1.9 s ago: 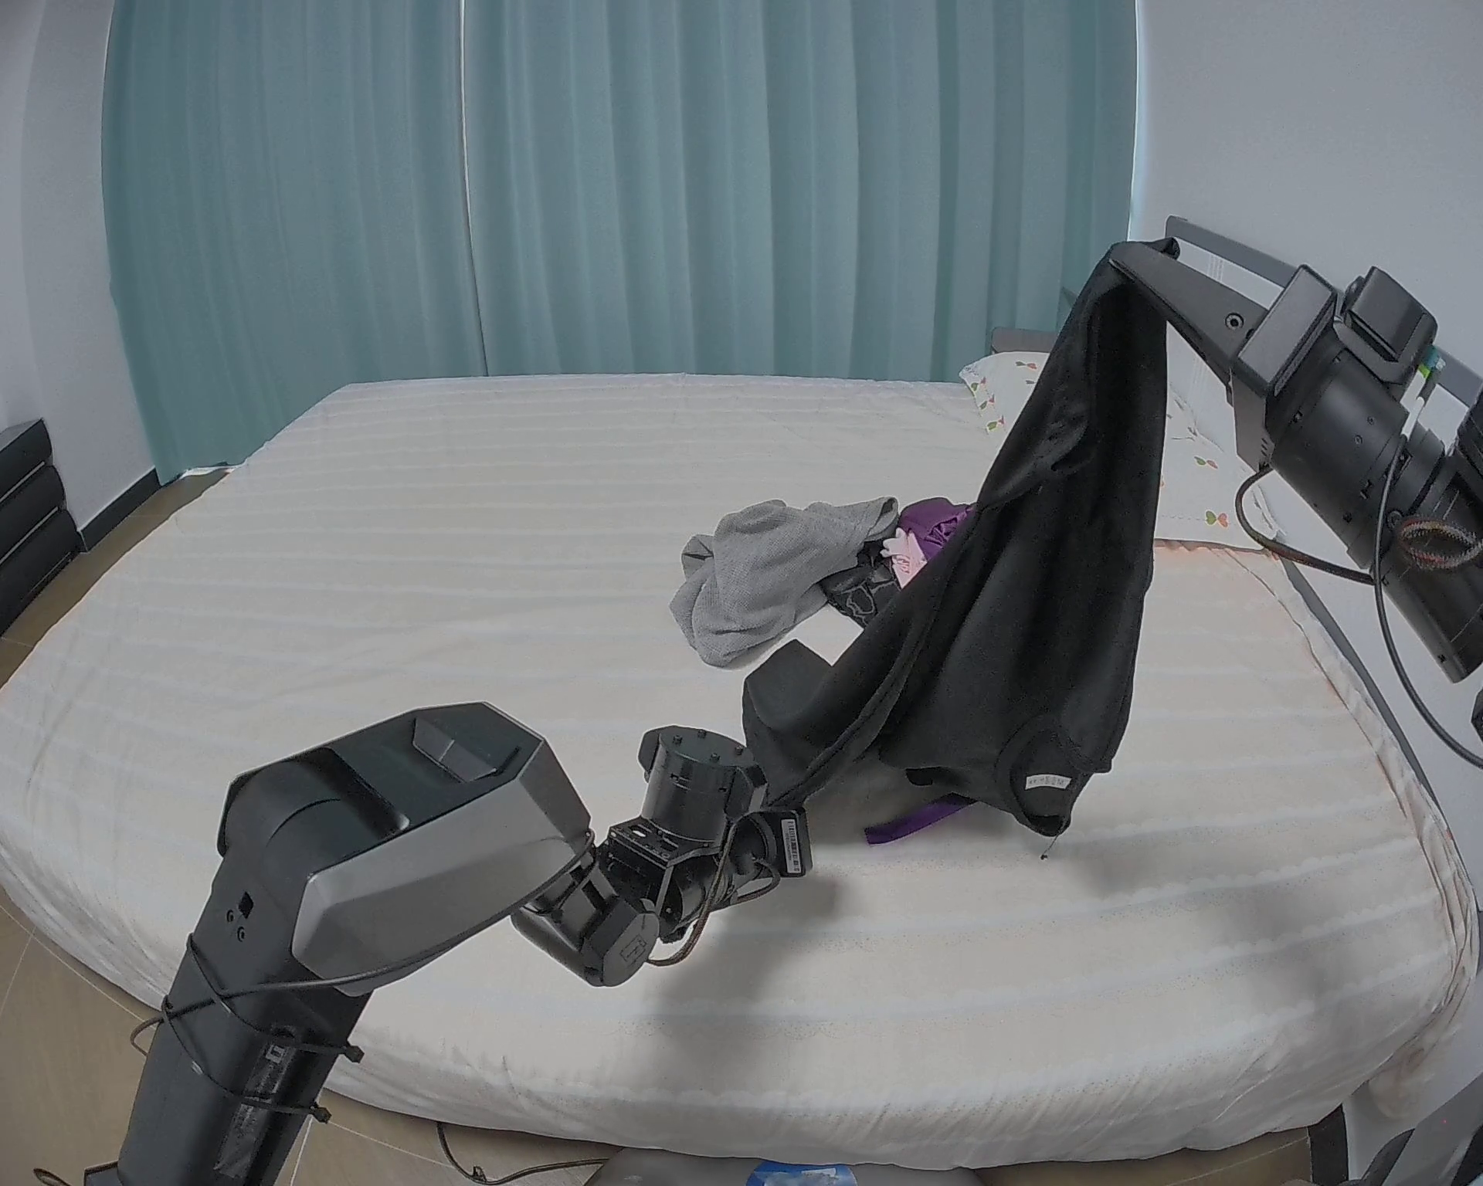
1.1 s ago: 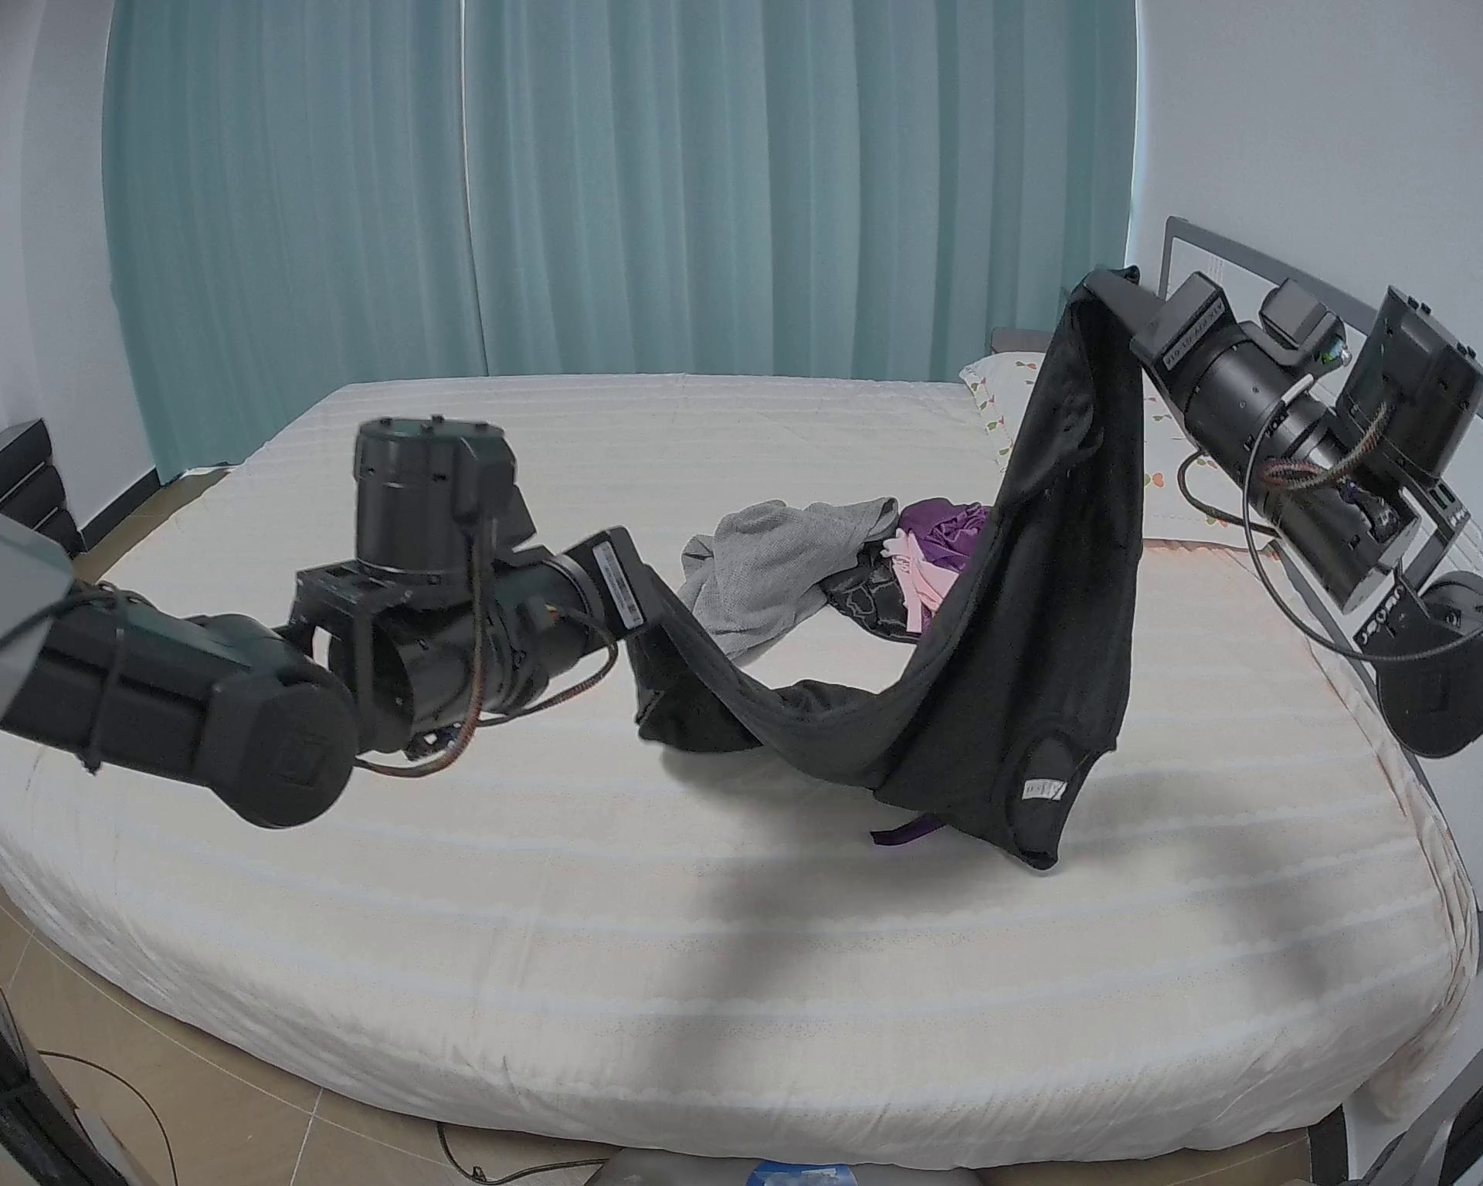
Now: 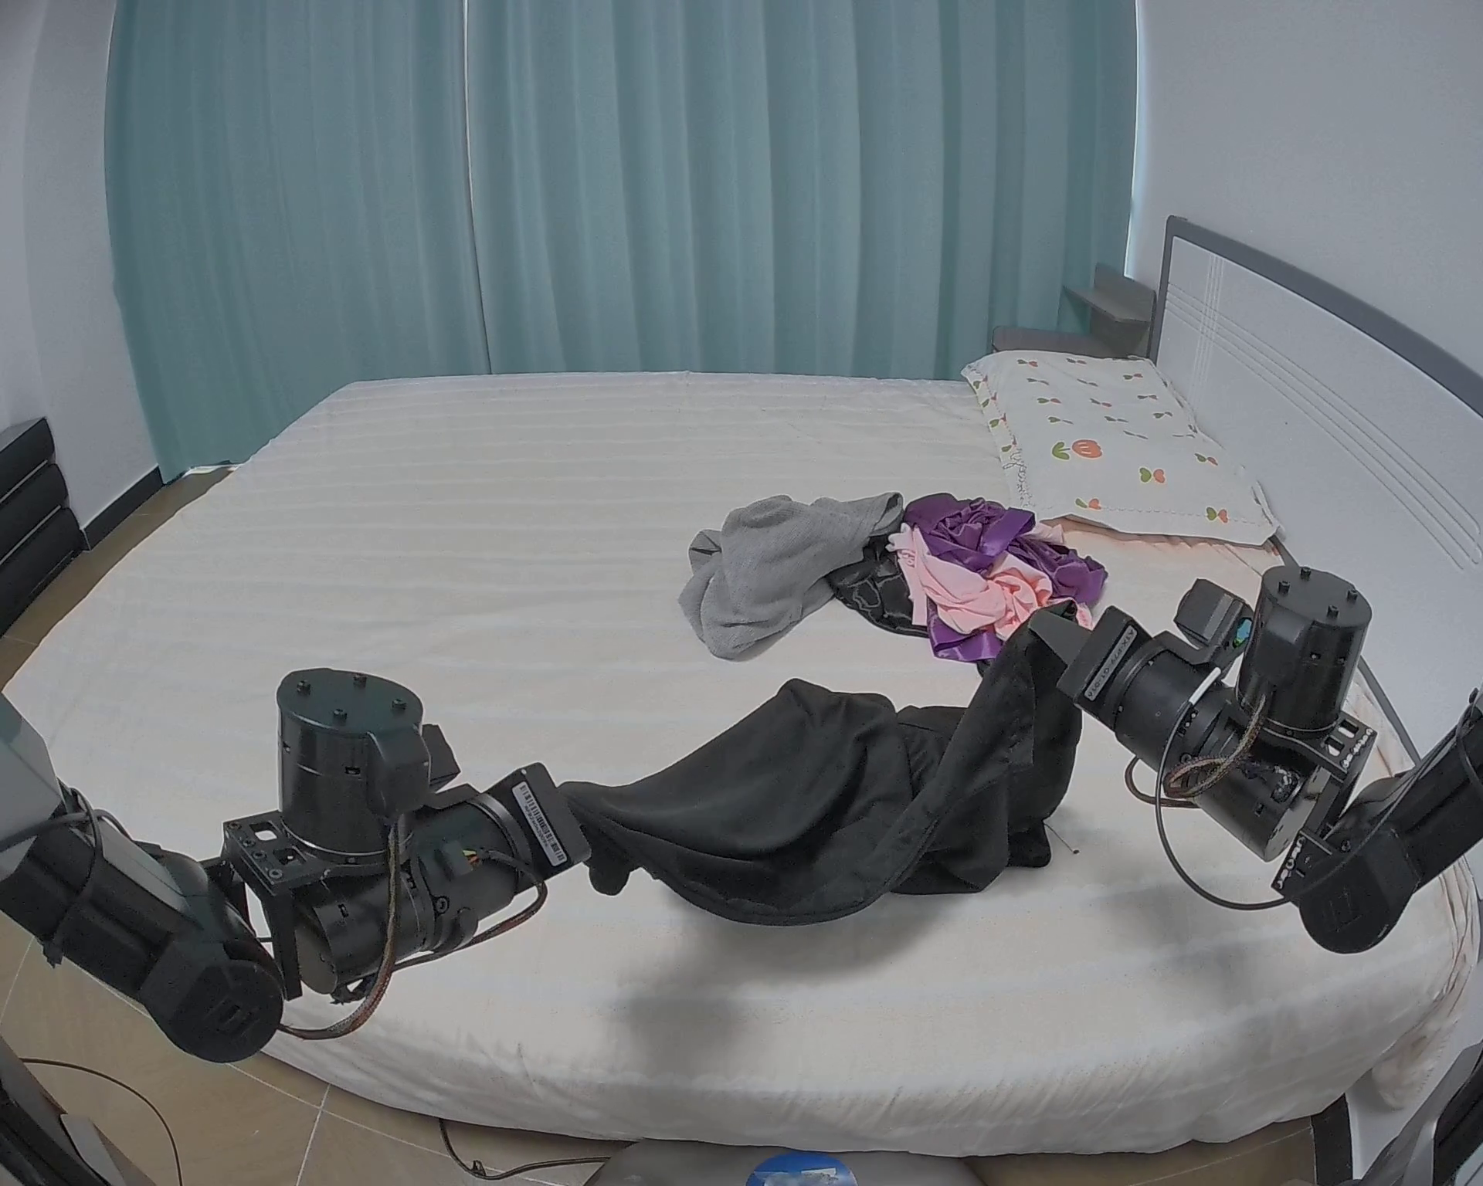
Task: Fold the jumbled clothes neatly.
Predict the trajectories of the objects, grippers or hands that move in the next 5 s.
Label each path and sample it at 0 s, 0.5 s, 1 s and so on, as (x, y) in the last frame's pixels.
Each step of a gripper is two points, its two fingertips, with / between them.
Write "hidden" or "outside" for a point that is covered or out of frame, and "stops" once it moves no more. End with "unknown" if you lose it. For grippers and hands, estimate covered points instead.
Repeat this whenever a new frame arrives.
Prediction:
black T-shirt: (853, 797) (857, 801) (869, 801) (901, 811) (925, 818) (920, 820) (920, 824) (911, 824) (892, 819) (853, 754) (825, 674)
robot's left gripper: (580, 808)/(587, 804) (577, 815)/(583, 811) (568, 800)/(574, 796) (556, 786)/(562, 782) (544, 772)/(550, 767) (528, 756)/(534, 751) (525, 754)/(531, 750) (525, 772)/(531, 767) (476, 782)/(482, 777) (374, 635)/(379, 628) (433, 454)/(438, 447)
robot's right gripper: (1035, 630)/(1039, 633) (1030, 643)/(1034, 646) (1032, 640)/(1037, 643) (1032, 634)/(1037, 637) (1037, 621)/(1041, 625) (1049, 601)/(1053, 605) (1055, 599)/(1059, 602) (1093, 627)/(1097, 630) (1156, 607)/(1160, 610) (1311, 392)/(1313, 398) (1240, 271)/(1243, 278)

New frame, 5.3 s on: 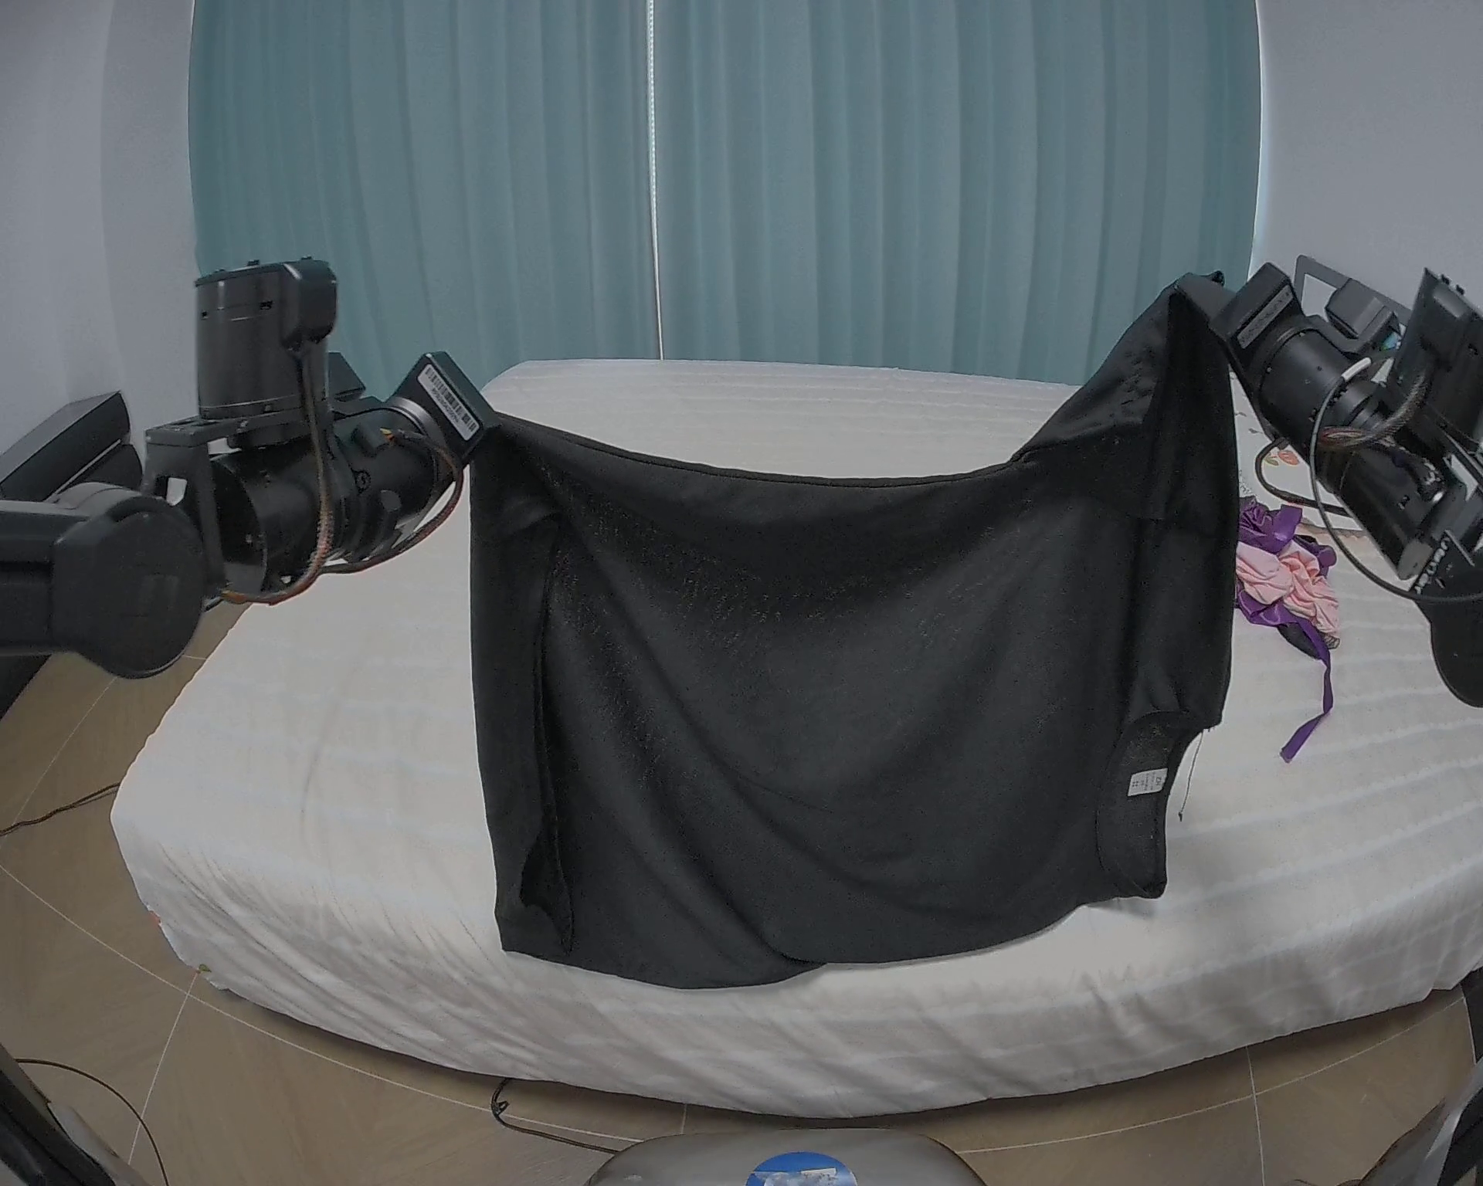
black T-shirt: (846, 690) (823, 790) (816, 843) (802, 876) (802, 876) (802, 876) (802, 876) (802, 876) (802, 876) (802, 876) (811, 863)
robot's left gripper: (487, 442)/(493, 436) (552, 528)/(558, 524) (589, 615)/(594, 610) (541, 675)/(613, 611) (488, 644)/(554, 580) (487, 707)/(551, 637) (483, 773)/(535, 684) (469, 812)/(513, 720) (472, 836)/(518, 746) stops
robot's right gripper: (1181, 298)/(1184, 303) (1095, 403)/(1099, 407) (1062, 530)/(1066, 534) (1010, 599)/(1075, 649) (1035, 635)/(1094, 689) (1003, 685)/(1058, 744) (993, 711)/(1010, 730) (1013, 664)/(1016, 668) (967, 681)/(1021, 741) (984, 707)/(1005, 730) (994, 634)/(997, 637)

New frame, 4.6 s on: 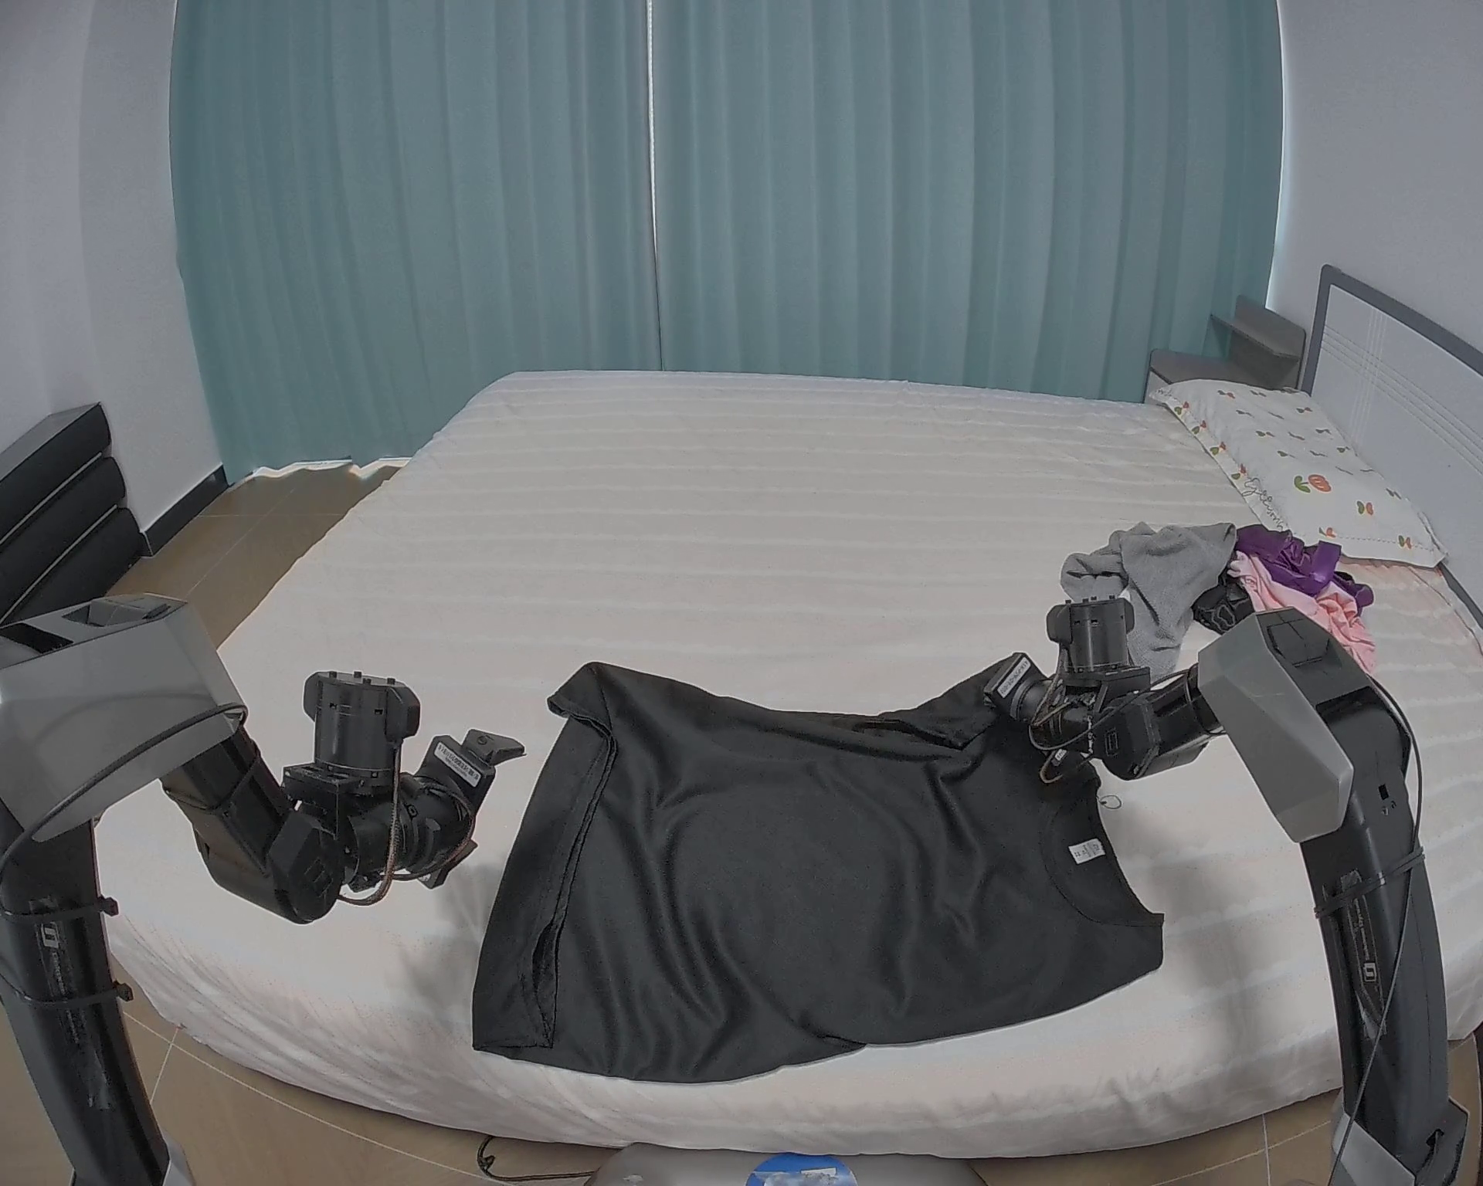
robot's left gripper: (472, 844)/(518, 754) (472, 844)/(518, 754) (473, 839)/(519, 749) (474, 834)/(519, 743) (472, 837)/(518, 747) (476, 842)/(523, 752) (490, 848)/(541, 760) (562, 922)/(632, 842) (563, 957)/(647, 893) (435, 920)/(516, 865) (345, 901)/(423, 844)
robot's right gripper: (992, 706)/(998, 713) (996, 609)/(999, 612) (986, 596)/(1033, 649) (1010, 648)/(1068, 695) (1021, 709)/(1044, 725) (1072, 674)/(1075, 677) (1055, 660)/(1105, 703) (1086, 678)/(1135, 740) (1105, 704)/(1152, 767) (1112, 724)/(1158, 788) (1113, 727)/(1162, 788)

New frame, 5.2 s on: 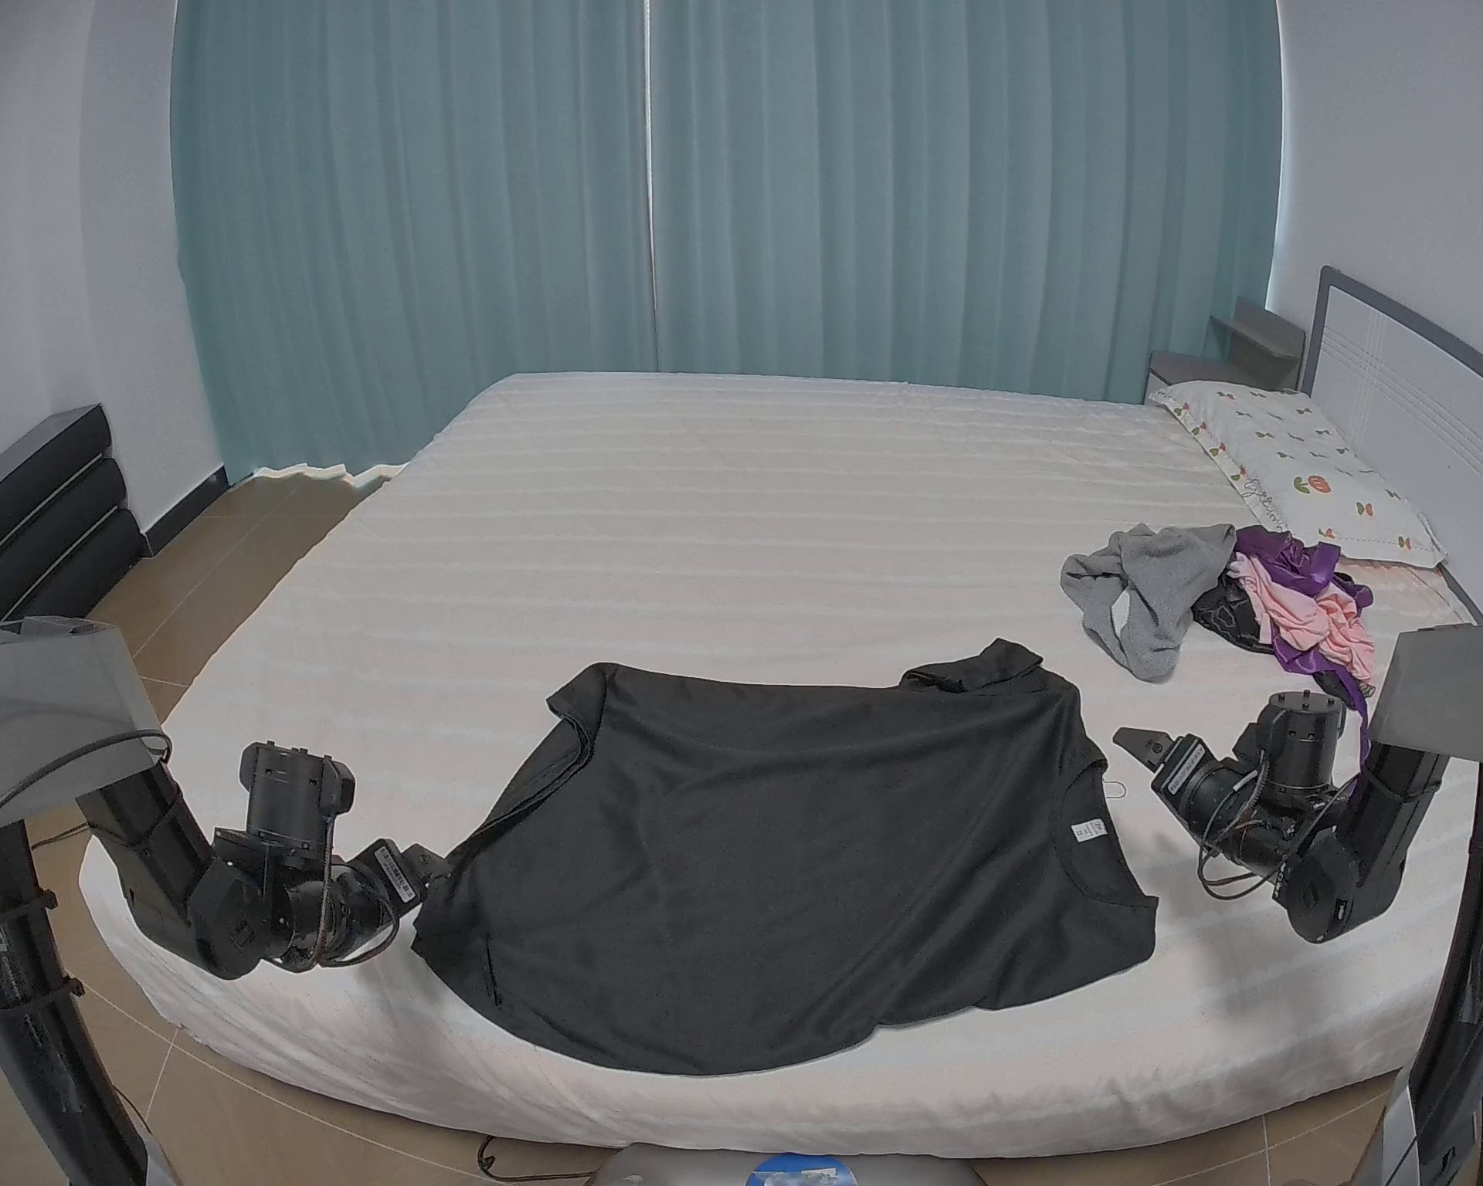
black T-shirt: (797, 852) (797, 852) (795, 818) (795, 808) (793, 797) (791, 786) (789, 776) (786, 767) stops
robot's left gripper: (363, 928)/(442, 872) (404, 966)/(482, 905) (411, 952)/(488, 889) (427, 899)/(503, 837) (454, 908)/(460, 904) (429, 891)/(435, 887) (427, 867)/(433, 862) (425, 867)/(430, 862) (426, 872)/(431, 868) stops
robot's right gripper: (1121, 742)/(1171, 802) (1140, 819)/(1191, 873) (1129, 849)/(1183, 900) (1126, 852)/(1180, 902) (1112, 852)/(1167, 900) (1087, 864)/(1112, 882) (1086, 779)/(1090, 782) (1052, 683)/(1055, 686) (995, 689)/(1056, 735) (1021, 723)/(1084, 768) (995, 789)/(1063, 827)

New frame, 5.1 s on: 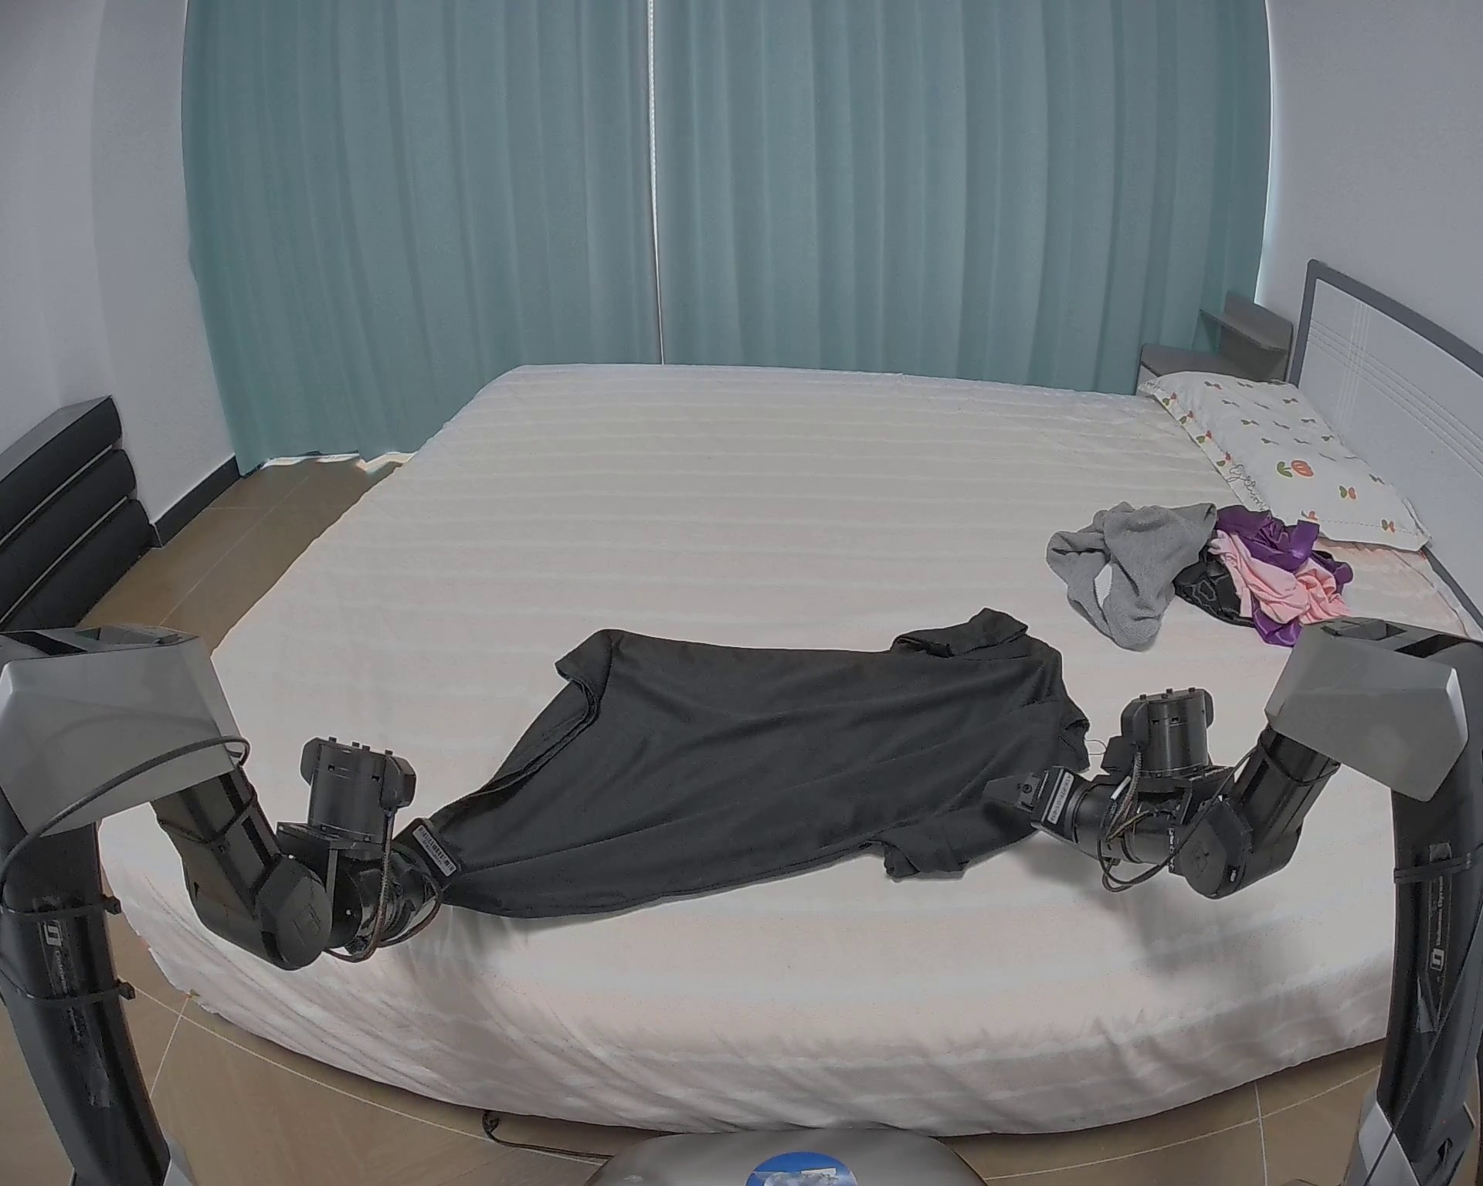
black T-shirt: (788, 762) (789, 762) (797, 768) (808, 793) (821, 817) (833, 849) (839, 869) (846, 869) (863, 881) (873, 912) (876, 931)
robot's left gripper: (427, 879)/(432, 874) (427, 880)/(432, 876) (425, 882)/(430, 878) (417, 907)/(423, 903) (415, 946)/(421, 943) (440, 969)/(448, 966) (409, 982)/(506, 943) (403, 940)/(491, 888) (407, 936)/(493, 881) (422, 900)/(506, 840) (479, 807)/(555, 744)
robot's right gripper: (990, 795)/(1057, 832) (1019, 809)/(1022, 811) (1102, 800)/(1105, 803) (1165, 855)/(1169, 857) (1208, 885)/(1212, 887) (1207, 932)/(1212, 933) (1126, 882)/(1197, 904) (1124, 851)/(1189, 888) (1125, 843)/(1189, 881) (1124, 841)/(1189, 878) (1109, 849)/(1174, 888)

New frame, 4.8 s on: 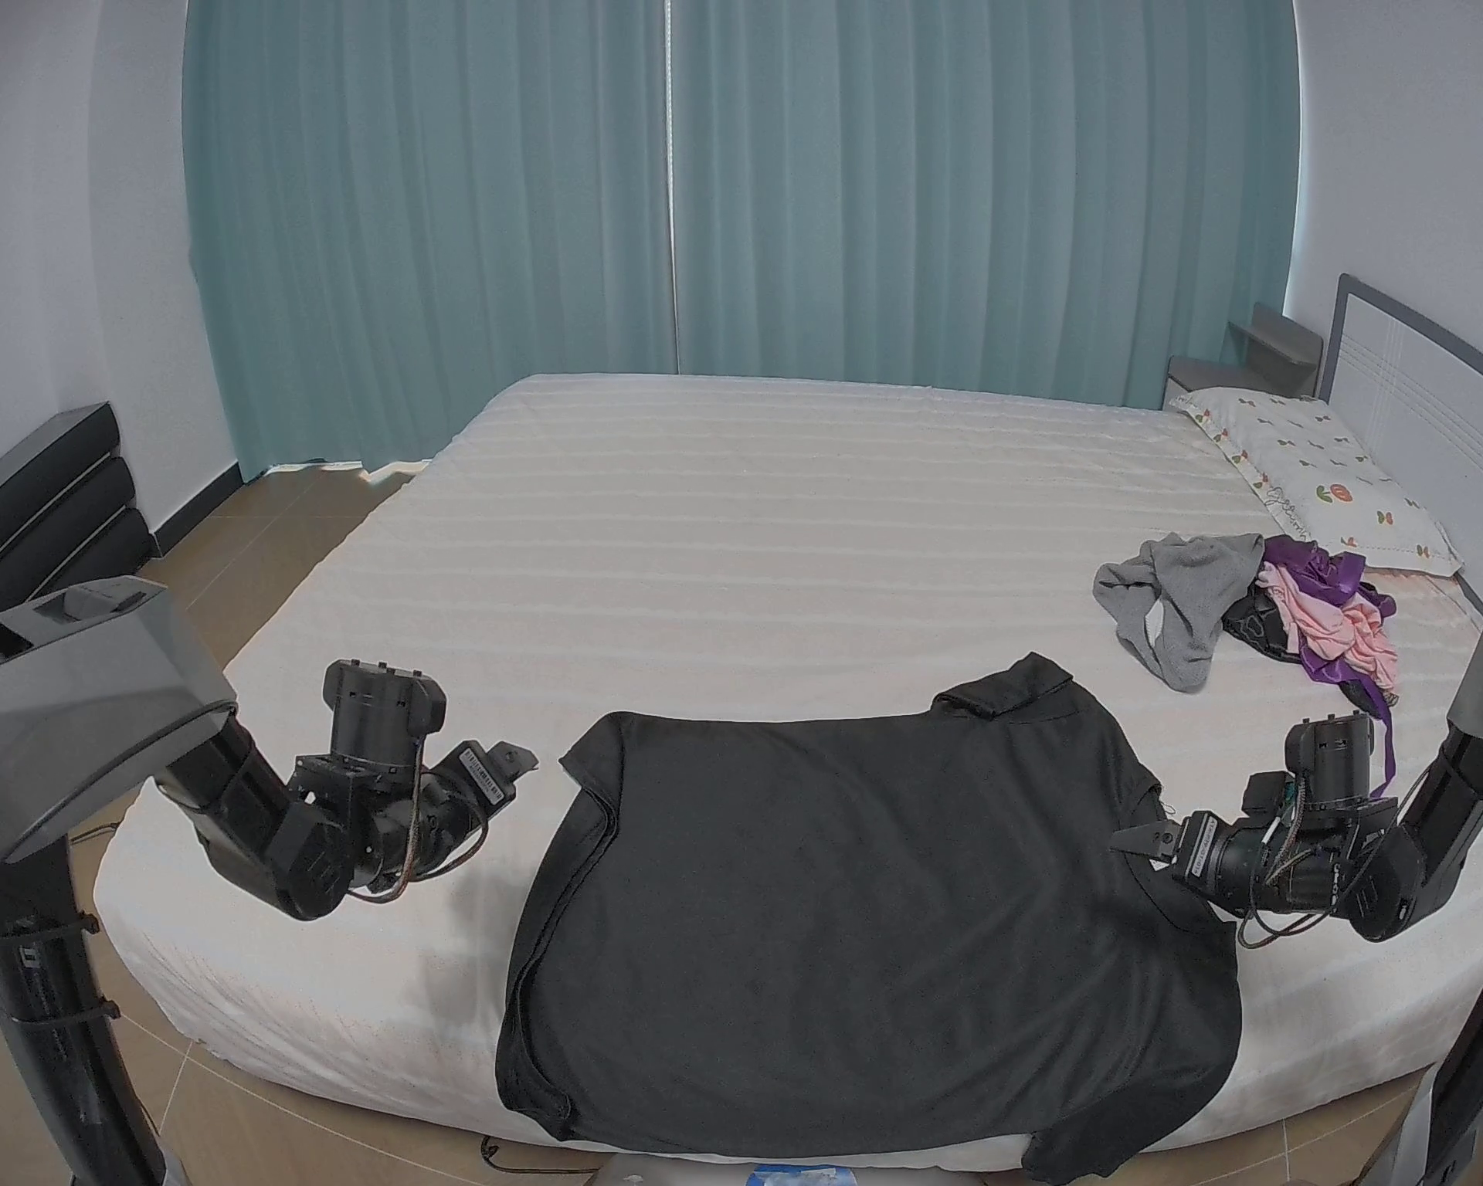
robot's left gripper: (449, 832)/(528, 766) (524, 784)/(598, 726) (554, 778)/(614, 732) (573, 738)/(577, 735) (521, 664)/(525, 661) (515, 672)/(520, 670) (524, 686)/(528, 683) (531, 700)/(535, 698) (545, 706)/(550, 703) (542, 693)/(546, 691) (537, 646)/(541, 643)
robot's right gripper: (1114, 848)/(1179, 886) (1106, 852)/(1171, 891) (1104, 855)/(1169, 894) (1105, 854)/(1169, 892) (1105, 845)/(1169, 884) (1092, 751)/(1150, 800) (1059, 680)/(1121, 722) (1066, 691)/(1126, 731) (1064, 715)/(1113, 749) (1106, 696)/(1110, 699) (1137, 639)/(1139, 642)

